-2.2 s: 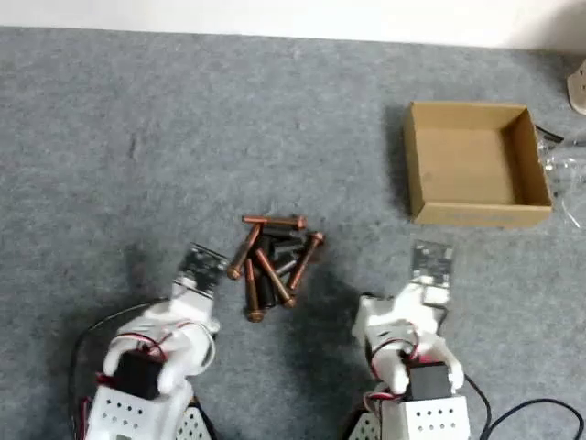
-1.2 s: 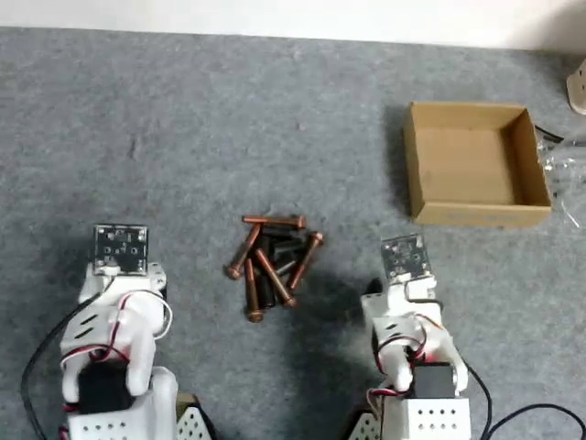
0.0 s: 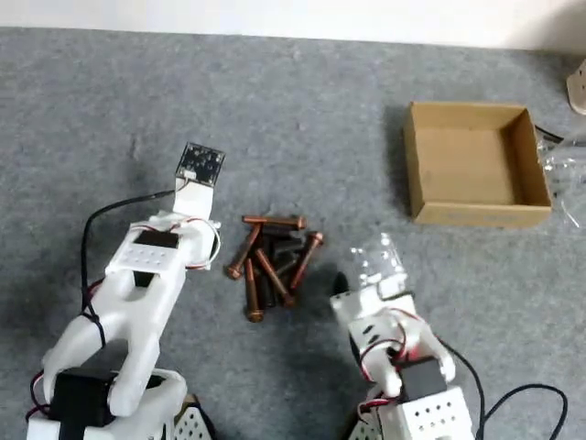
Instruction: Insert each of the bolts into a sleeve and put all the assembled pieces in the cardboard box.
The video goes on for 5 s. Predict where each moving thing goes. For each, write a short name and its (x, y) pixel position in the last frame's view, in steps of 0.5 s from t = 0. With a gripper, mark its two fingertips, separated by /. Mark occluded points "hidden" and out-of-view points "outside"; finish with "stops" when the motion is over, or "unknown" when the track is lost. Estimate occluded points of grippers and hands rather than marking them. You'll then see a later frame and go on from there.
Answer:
copper bolt: (305, 260) (305, 260) (305, 260) (305, 262) (307, 262) (310, 267) (316, 267) stops
black sleeve: (284, 267) (284, 267) (284, 269) (284, 269) hidden (281, 277) stops
right gripper: (340, 273)/(362, 269) (295, 254)/(317, 246) (286, 258)/(309, 250) (287, 261)/(310, 254) (287, 265)/(311, 257) (292, 269)/(311, 261) (309, 269)/(325, 263) (320, 262)/(339, 258) (321, 267)/(342, 262) (314, 269)/(337, 263) (307, 265)/(331, 260)

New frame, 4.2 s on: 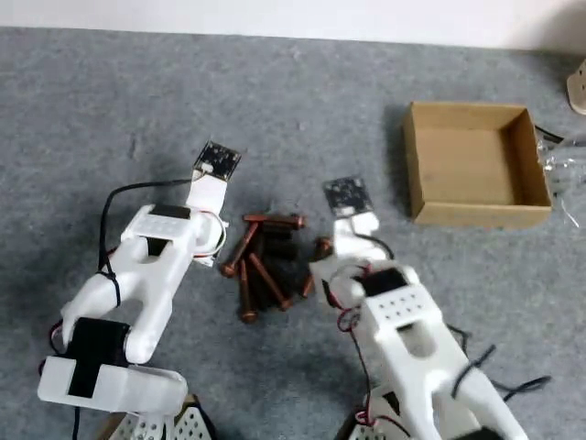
copper bolt: (317, 266) (318, 265) (326, 264) (338, 258) (371, 244) (366, 277) (363, 286) stops
black sleeve: (261, 293) (261, 293) (261, 293) (261, 293) (261, 293) (261, 293) (261, 293) (261, 293) (259, 294) (251, 299) (249, 300)
copper bolt: (245, 291) (245, 291) (245, 291) (245, 291) (245, 291) (245, 291) (245, 291) (245, 291) (242, 292) (232, 293) (229, 293)
left gripper: (195, 246)/(204, 248) (195, 246)/(204, 248) (195, 246)/(204, 248) (195, 246)/(204, 248) (195, 246)/(204, 248) (195, 246)/(204, 248) (195, 246)/(204, 248) (192, 244)/(201, 246) (178, 236)/(187, 238) stops
right gripper: (319, 271)/(341, 265) (311, 267)/(335, 262) (317, 263)/(334, 260) (331, 259)/(344, 258) (364, 246)/(378, 247) (359, 278)/(374, 278) (344, 279)/(363, 275) (321, 273)/(343, 266) (275, 284)/(294, 269) (268, 283)/(287, 268) (275, 280)/(290, 269)

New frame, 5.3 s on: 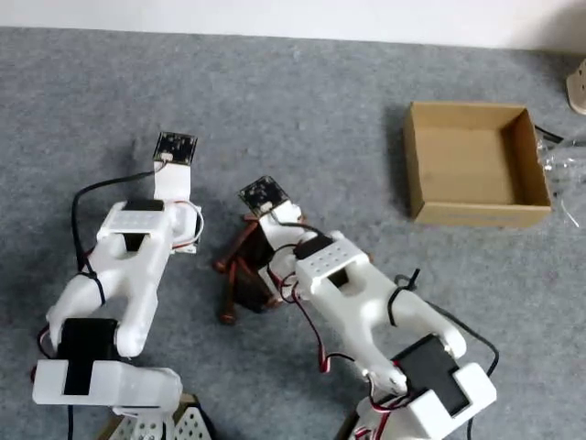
copper bolt: (363, 286) hidden (363, 286) (363, 286) (363, 286) (363, 286) (363, 287) (364, 288) (364, 288) (359, 286) (338, 256)
black sleeve: hidden (331, 258) (379, 258) (426, 261) (440, 264) (443, 264) (447, 264) (448, 263) stops
left gripper: (178, 236)/(187, 237) (178, 236)/(187, 237) (211, 242)/(220, 245) (284, 248)/(293, 252) (324, 258)/(336, 261) (345, 263)/(364, 266) (353, 268)/(379, 271) (354, 282)/(379, 284) (355, 283)/(374, 285) (352, 279)/(366, 281) (333, 247)/(346, 250)
right gripper: (281, 276)/(295, 267) (316, 266)/(332, 261) (370, 262)/(388, 262) (416, 261)/(435, 267) (430, 263)/(448, 270) (433, 263)/(451, 271) (436, 263)/(454, 272) (437, 261)/(455, 270) stops

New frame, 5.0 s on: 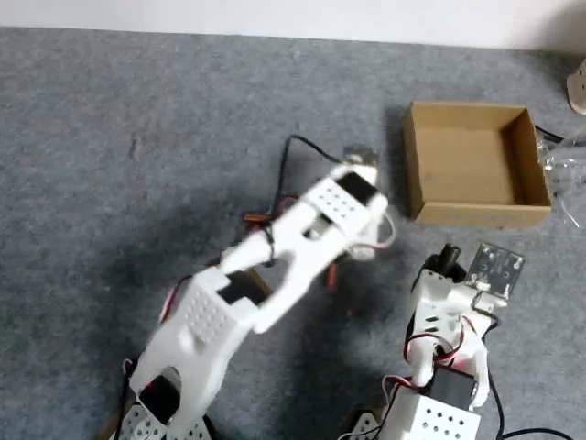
copper bolt: (338, 256) (320, 244) hidden hidden (281, 186) (275, 187) (283, 206) (275, 203) (269, 200) (278, 206) (289, 217)
black sleeve: (447, 259) (429, 255) (435, 241) (382, 237) (328, 234) (306, 238) stops
left gripper: (333, 247)/(346, 250) (315, 235)/(328, 237) (302, 225)/(315, 227) (291, 206)/(305, 206) (281, 185)/(295, 185) (269, 182)/(284, 181) (275, 202)/(289, 200) (266, 201)/(279, 196) (261, 197)/(274, 193) (270, 203)/(283, 199) (256, 201)/(276, 195)
right gripper: (437, 258)/(454, 267) (419, 255)/(438, 260) (425, 241)/(444, 247) (372, 240)/(391, 239) (319, 239)/(338, 232) (297, 243)/(315, 235) stops

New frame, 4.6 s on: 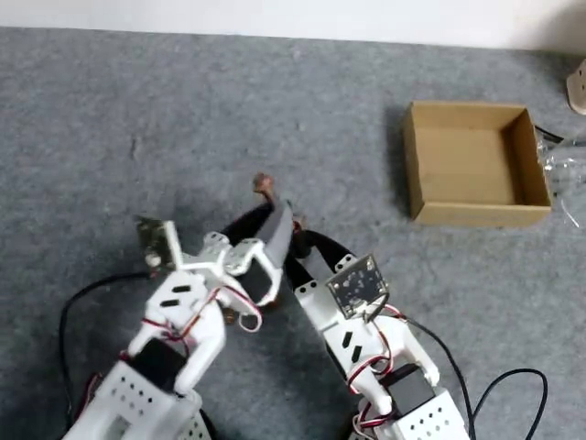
copper bolt: (280, 207) (291, 219) (302, 231) (317, 237) (351, 225) (384, 227) (398, 243) (403, 251) (428, 161) hidden hidden
black sleeve: (299, 239) (303, 238) (308, 237) (316, 234) (350, 222) (384, 223) (398, 238) (402, 247) (428, 156) hidden hidden
left gripper: (272, 204)/(286, 201) (252, 200)/(274, 194) (232, 196)/(261, 187) (204, 191)/(235, 181) (156, 196)/(169, 190) (138, 215)/(147, 211) (145, 231)/(154, 229) stops
right gripper: (289, 246)/(308, 236) (294, 244)/(312, 235) (298, 242)/(317, 233) (306, 237)/(326, 228) (340, 223)/(359, 218) (374, 224)/(393, 222) (388, 239)/(407, 239) (393, 248)/(411, 249) (419, 156)/(438, 160) (440, 175)/(450, 186) (461, 193)/(463, 211)

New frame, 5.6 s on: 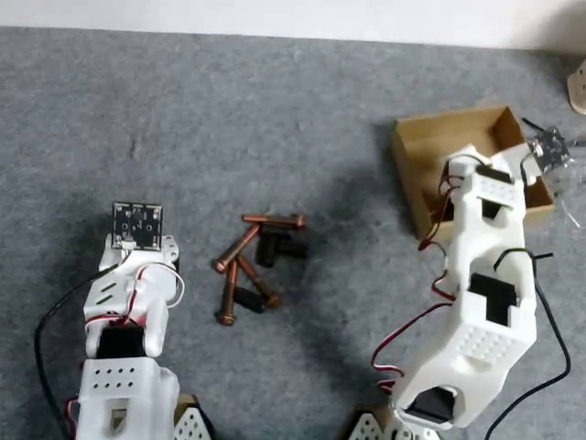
black sleeve: (291, 248) (291, 248) hidden hidden hidden hidden hidden hidden hidden hidden (317, 240)
right gripper: (457, 190)/(468, 217) (407, 194)/(421, 209) (290, 247)/(313, 236) (287, 253)/(309, 239) (283, 259)/(304, 243) (281, 263)/(301, 245) (282, 258)/(302, 240) (284, 252)/(303, 235) (287, 247)/(304, 232) (293, 244)/(307, 232) (309, 246)/(323, 235)

